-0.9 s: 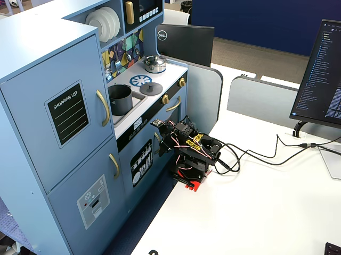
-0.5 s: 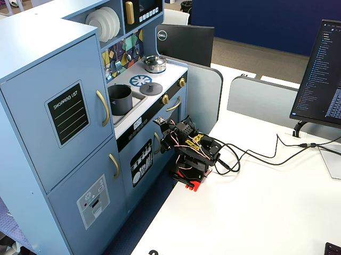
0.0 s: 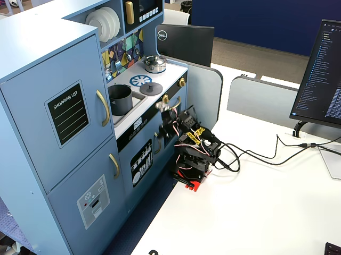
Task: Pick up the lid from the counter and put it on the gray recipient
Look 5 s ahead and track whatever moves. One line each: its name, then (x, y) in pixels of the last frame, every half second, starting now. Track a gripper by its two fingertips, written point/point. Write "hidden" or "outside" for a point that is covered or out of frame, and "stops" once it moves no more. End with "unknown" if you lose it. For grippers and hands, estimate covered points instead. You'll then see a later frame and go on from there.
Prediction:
gray pot lid: (151, 88) (151, 88) (151, 88) (151, 88) (151, 88) (151, 88) (152, 88) (149, 87) (141, 79) (129, 77) (119, 87)
black robot gripper: (159, 139)/(158, 138) (155, 105)/(155, 103) (151, 92)/(152, 90) (146, 90)/(149, 89) (145, 88)/(152, 86) (145, 86)/(155, 84) (147, 86)/(152, 84) (145, 85)/(149, 83) (137, 77)/(140, 75) (125, 76)/(127, 73) (114, 86)/(117, 83)

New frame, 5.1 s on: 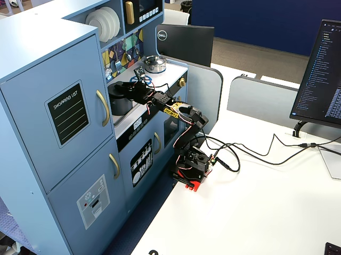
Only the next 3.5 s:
black robot gripper: (114, 88)/(117, 85) (114, 88)/(117, 85) (112, 90)/(116, 88) (111, 91)/(115, 88) (114, 95)/(124, 88) (132, 102)/(136, 98) (146, 128)/(147, 126) (160, 155)/(159, 154)

